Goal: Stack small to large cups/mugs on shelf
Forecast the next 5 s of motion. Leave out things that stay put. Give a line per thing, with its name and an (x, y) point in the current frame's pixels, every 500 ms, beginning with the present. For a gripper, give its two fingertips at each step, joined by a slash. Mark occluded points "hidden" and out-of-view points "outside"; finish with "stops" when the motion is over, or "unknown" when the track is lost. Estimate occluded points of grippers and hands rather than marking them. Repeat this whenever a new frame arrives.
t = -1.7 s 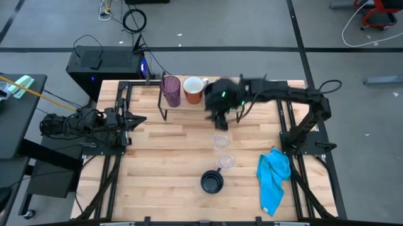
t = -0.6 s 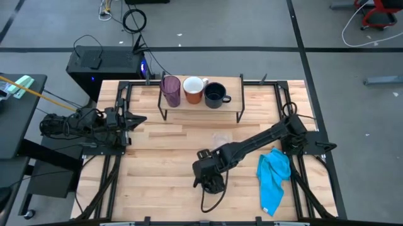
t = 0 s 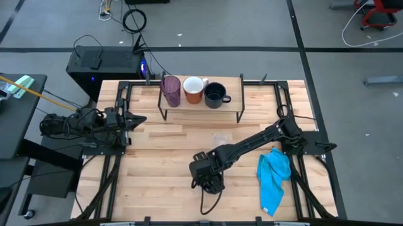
dark enamel mug: (212, 181) (209, 187) (197, 175) (204, 158) (223, 133) (239, 106) (242, 86) (238, 77) (232, 75) (226, 74) (225, 76)
robot's right gripper: (205, 183)/(201, 176) (201, 180)/(200, 179) (195, 171)/(195, 170) (204, 149)/(204, 148) (227, 131)/(227, 130) (245, 97)/(245, 96) (248, 75)/(248, 74) (240, 65)/(240, 65) (229, 58)/(229, 58) (228, 66)/(228, 66) (227, 69)/(227, 69)

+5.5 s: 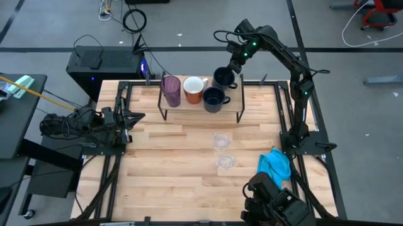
robot's right gripper: (225, 70)/(226, 70) (226, 69)/(226, 69) (225, 68)/(225, 67) (223, 68)/(224, 67) (223, 66)/(224, 63) (220, 72)/(221, 68) (236, 81)/(237, 76) (238, 86)/(240, 79) (236, 86)/(238, 79) (235, 84)/(237, 77) (233, 82)/(234, 75)

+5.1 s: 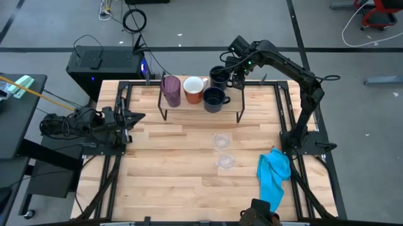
robot's left gripper: (145, 114)/(145, 115) (145, 115)/(145, 115) (145, 115)/(145, 115) (146, 116)/(146, 116) (146, 116)/(146, 116) (146, 116)/(146, 116) (146, 116)/(146, 117) (146, 116)/(146, 116) (145, 110)/(145, 110) (143, 104)/(143, 105) (143, 99)/(144, 100)
robot's right gripper: (232, 81)/(234, 74) (231, 84)/(233, 77) (207, 116)/(206, 106) (199, 125)/(200, 117) (204, 119)/(206, 112) (206, 115)/(209, 108) (208, 113)/(211, 107) (206, 114)/(208, 107) (195, 101)/(197, 93) (182, 100)/(183, 93) (185, 86)/(187, 79)

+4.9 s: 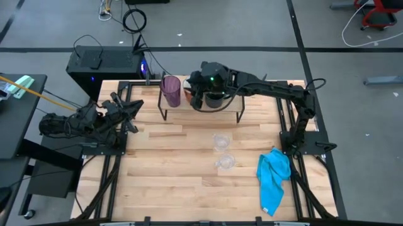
robot's left gripper: (143, 101)/(144, 102) (151, 96)/(152, 97) (151, 92)/(154, 95) (151, 92)/(153, 95) (151, 92)/(153, 94) (151, 92)/(153, 94) (151, 92)/(153, 94) (151, 92)/(153, 94) (143, 83)/(145, 84) stops
robot's right gripper: (184, 88)/(187, 81) (184, 88)/(186, 81) (179, 104)/(180, 97) (178, 113)/(179, 107) (179, 113)/(180, 107) (182, 111)/(183, 105) (182, 107)/(182, 102) (184, 106)/(184, 102) (186, 105)/(186, 101) (184, 101)/(184, 98) (180, 103)/(181, 99)

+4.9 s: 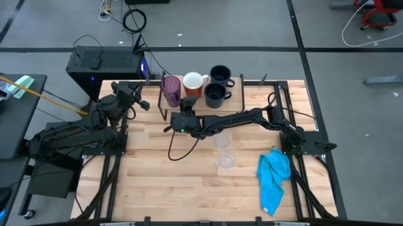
robot's right gripper: (181, 102)/(182, 99) (179, 103)/(179, 99) (177, 103)/(178, 99) (180, 100)/(181, 96) (178, 100)/(178, 96) (178, 101)/(179, 97) (179, 96)/(180, 92) (177, 97)/(178, 93) (178, 104)/(179, 100) (196, 100)/(198, 95) (206, 86)/(209, 77)

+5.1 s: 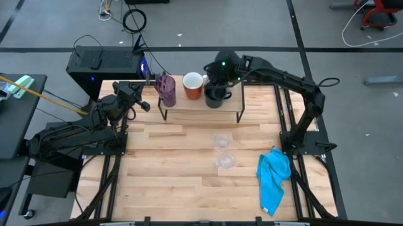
orange and white mug: (193, 85) (193, 85) (193, 85) (193, 86) (191, 90) (191, 91) (190, 93) stops
robot's right gripper: (207, 85)/(210, 75) (206, 69)/(210, 60) (199, 72)/(202, 64) (196, 73)/(199, 65) (195, 78)/(197, 69) (194, 80)/(195, 71) (193, 80)/(195, 72) (191, 81)/(193, 73) (203, 84)/(204, 75) (201, 94)/(201, 84) (197, 94)/(198, 84)

